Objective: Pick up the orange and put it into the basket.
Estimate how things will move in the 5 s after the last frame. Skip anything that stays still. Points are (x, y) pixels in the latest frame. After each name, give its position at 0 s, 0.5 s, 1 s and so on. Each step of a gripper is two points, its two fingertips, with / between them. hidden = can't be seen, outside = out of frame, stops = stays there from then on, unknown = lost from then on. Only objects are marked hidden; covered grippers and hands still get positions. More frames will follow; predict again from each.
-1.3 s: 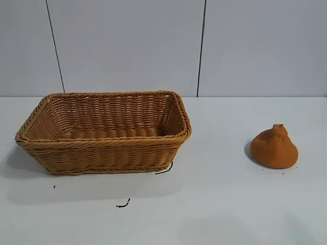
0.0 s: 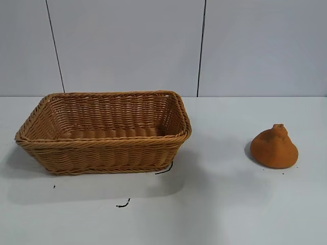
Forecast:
orange with knobby top: (274, 148) (275, 148) (275, 148) (272, 119) (244, 33) (144, 47) (129, 87) (114, 128) (111, 136) stops
black robot gripper: outside outside (266, 151)/(292, 143) (269, 122)/(292, 112) (239, 37)/(264, 26) (141, 51)/(164, 40) (127, 57)/(160, 48) (112, 62)/(156, 57) (163, 72)/(209, 68) (230, 84)/(276, 79) (281, 92)/(326, 88)

